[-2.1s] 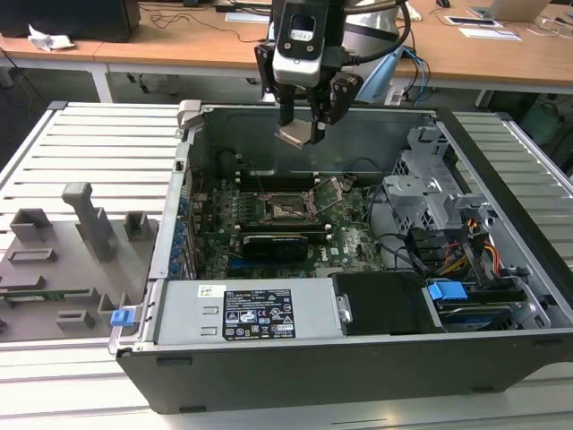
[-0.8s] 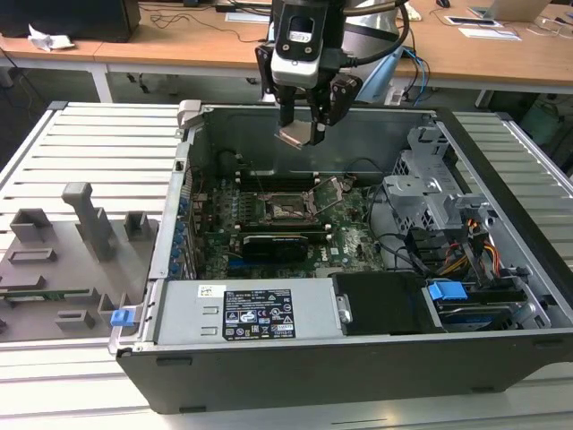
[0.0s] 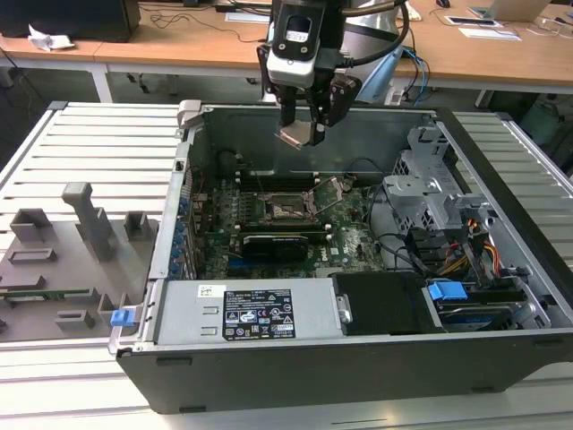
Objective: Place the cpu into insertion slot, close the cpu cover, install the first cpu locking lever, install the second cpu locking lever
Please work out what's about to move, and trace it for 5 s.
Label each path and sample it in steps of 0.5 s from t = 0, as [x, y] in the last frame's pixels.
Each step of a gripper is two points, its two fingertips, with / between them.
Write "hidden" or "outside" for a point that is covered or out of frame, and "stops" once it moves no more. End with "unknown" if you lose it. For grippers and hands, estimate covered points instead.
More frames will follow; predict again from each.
square silver CPU: [296, 134] [296, 135] [296, 135] [296, 135] [297, 137] [297, 138] [297, 140] [298, 142] [298, 143] stops
gripper: [314, 146]/[289, 131] [314, 146]/[290, 131] [314, 147]/[291, 131] [313, 149]/[292, 132] [313, 151]/[294, 133] [312, 153]/[296, 134] [312, 155]/[298, 135] [311, 157]/[298, 137] [311, 158]/[298, 139] stops

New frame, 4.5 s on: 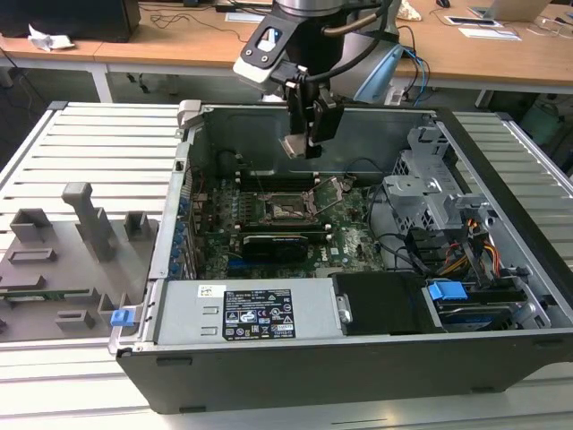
square silver CPU: [298, 145] [298, 147] [298, 149] [297, 150] [297, 151] [297, 153] [297, 155] [297, 157] [297, 161] [297, 166] [297, 170]
gripper: [311, 160]/[298, 140] [310, 162]/[298, 142] [310, 164]/[298, 144] [310, 165]/[298, 146] [310, 167]/[297, 147] [310, 168]/[297, 148] [309, 170]/[297, 150] [309, 172]/[297, 152] [307, 179]/[299, 159] [305, 185]/[301, 165] [304, 188]/[302, 167]

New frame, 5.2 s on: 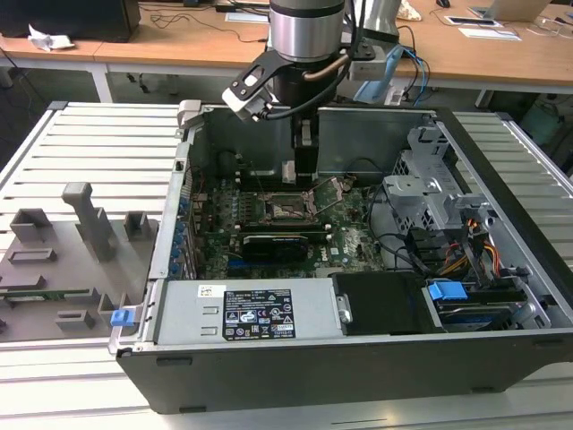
square silver CPU: [297, 172] [296, 175] [296, 179] [295, 182] [294, 185] [292, 188] [291, 191] [289, 194] [288, 197] [288, 199] [287, 202]
gripper: [303, 188]/[302, 168] [302, 191]/[301, 170] [301, 196]/[300, 175] [300, 198]/[297, 178] [299, 202]/[296, 182] [298, 204]/[295, 184] [296, 206]/[294, 186] [293, 209]/[291, 189] [291, 213]/[289, 194] stops

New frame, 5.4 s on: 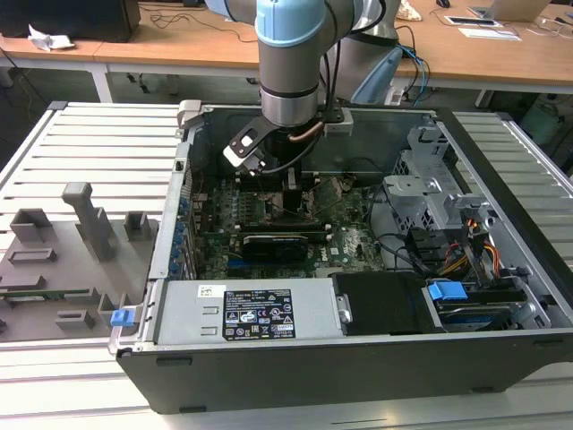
gripper: [290, 217]/[288, 199] [290, 218]/[288, 200] [289, 219]/[288, 201] [289, 220]/[288, 201] [290, 221]/[288, 200] [290, 221]/[288, 199] [290, 218]/[288, 197] [290, 211]/[289, 200] [289, 206]/[289, 204] stops

